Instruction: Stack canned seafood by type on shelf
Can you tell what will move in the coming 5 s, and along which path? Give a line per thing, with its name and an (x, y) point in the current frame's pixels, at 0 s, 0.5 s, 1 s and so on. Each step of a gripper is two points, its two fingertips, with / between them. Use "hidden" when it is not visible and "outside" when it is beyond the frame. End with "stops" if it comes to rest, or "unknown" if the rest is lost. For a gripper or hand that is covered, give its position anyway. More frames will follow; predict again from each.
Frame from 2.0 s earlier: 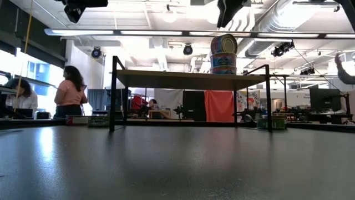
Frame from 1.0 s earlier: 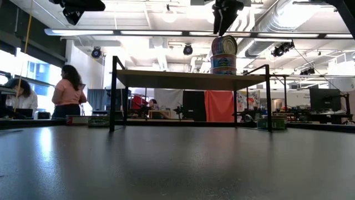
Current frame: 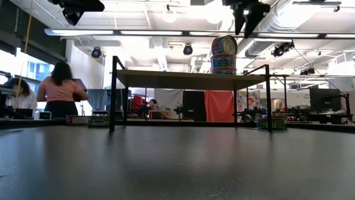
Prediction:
left gripper: (73, 26)/(75, 26) (73, 25)/(75, 25) (73, 24)/(75, 24) (73, 24)/(75, 24) (74, 23)/(76, 23) (74, 23)/(76, 23) (74, 23)/(76, 23) (74, 23)/(76, 23) (74, 23)/(76, 23) (73, 21)/(76, 21) (73, 17)/(76, 18)
right gripper: (237, 35)/(246, 38) (227, 37)/(236, 42) (223, 38)/(234, 43) (221, 41)/(231, 49) (224, 41)/(230, 48) (224, 41)/(228, 48) (225, 40)/(226, 47) (224, 43)/(226, 50) (224, 45)/(227, 52) (221, 38)/(224, 43) (218, 29)/(221, 31)

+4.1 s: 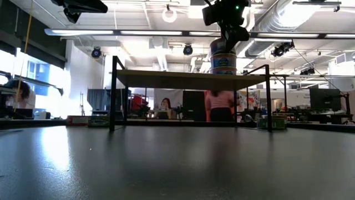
red seafood can: hidden hidden hidden hidden hidden hidden hidden hidden (151, 128) (155, 129) (160, 129)
left gripper: (74, 23)/(76, 23) (73, 20)/(76, 20) (73, 17)/(76, 17) (72, 14)/(75, 14) (75, 12)/(78, 12) (75, 30)/(79, 30) (50, 58)/(55, 58) (52, 54)/(57, 53) (86, 35)/(91, 33) (121, 68)/(125, 66) (155, 114)/(159, 111)
right gripper: (224, 46)/(227, 53) (221, 36)/(223, 41) (218, 27)/(220, 29) (248, 30)/(250, 31) (278, 35)/(281, 36) outside outside outside (197, 68)/(200, 70) (222, 63)/(226, 66) (252, 57)/(258, 60)

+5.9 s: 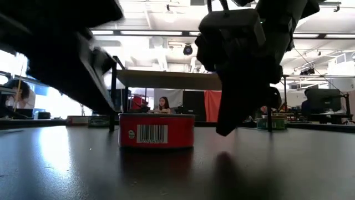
red seafood can: (156, 131) (168, 128) (173, 130) (167, 126) (137, 111) (133, 108) (135, 108) (135, 108) (135, 108) (136, 108) (142, 86)
left gripper: (111, 117)/(116, 114) (129, 137)/(135, 133) (132, 89)/(137, 87) (137, 115)/(143, 111) (116, 133)/(121, 130) (98, 119)/(103, 116) (52, 53)/(57, 52) outside outside outside outside
right gripper: (217, 132)/(225, 136) (204, 132)/(211, 136) (211, 126)/(217, 129) (200, 117)/(204, 120) (172, 82)/(177, 86) (165, 36)/(170, 40) (153, 28)/(158, 31) (137, 49)/(157, 52) (132, 66)/(159, 73) (137, 96)/(164, 110) (150, 84)/(162, 96)

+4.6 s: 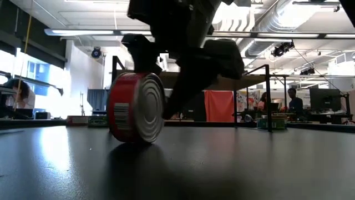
red seafood can: (136, 108) (142, 76) (157, 57) (179, 62) (192, 66) (193, 68) (193, 70) stops
right gripper: (139, 103)/(165, 118) (149, 74)/(159, 85) (160, 55)/(164, 64) (180, 59)/(181, 66) (193, 63)/(192, 69) (194, 67)/(193, 73) (193, 65)/(193, 71) (191, 61)/(190, 66) outside outside outside

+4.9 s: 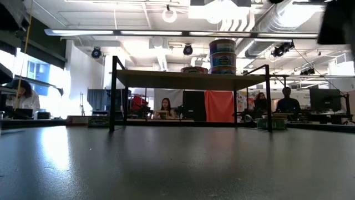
red seafood can: (0, 123) (146, 130) (191, 132) (183, 131) (194, 132) (206, 133) (207, 127) (203, 118) (199, 108) (208, 107) (215, 109)
left gripper: outside (219, 122)/(224, 119) (164, 93)/(169, 90) (131, 115)/(137, 111) (144, 138)/(150, 134) (157, 136)/(163, 131) (167, 138)/(173, 133) (176, 142)/(182, 138) (185, 145)/(191, 142) (174, 143)/(178, 140) (137, 120)/(144, 114)
right gripper: outside outside (250, 95)/(256, 99) (233, 115)/(238, 119) (226, 127)/(232, 131) (242, 132)/(248, 136) (237, 120)/(243, 124) (217, 93)/(222, 97) (196, 67)/(201, 71) (193, 47)/(198, 51) (201, 16)/(205, 18)

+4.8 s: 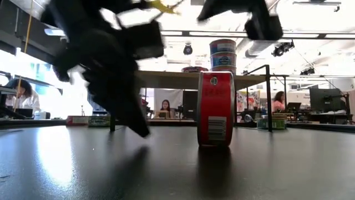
red seafood can: (215, 109) (215, 109) (215, 109) (215, 109) (209, 98) (201, 76) (196, 52) (192, 47) (188, 53) (190, 56) (194, 56)
left gripper: (144, 137)/(149, 134) (126, 93)/(137, 82) (112, 58)/(128, 41) (114, 58)/(130, 42) (103, 37)/(116, 19) (93, 22)/(102, 8) (88, 20)/(93, 14) (86, 19)/(90, 17) (85, 20)/(89, 18) stops
right gripper: (197, 18)/(201, 21) (207, 12)/(211, 14) (204, 19)/(224, 24) (184, 71)/(237, 78) (187, 79)/(226, 80) (189, 61)/(212, 62) (189, 41)/(204, 47) (188, 38)/(198, 45) (185, 46)/(194, 52) (186, 48)/(196, 56) (189, 52)/(200, 57)

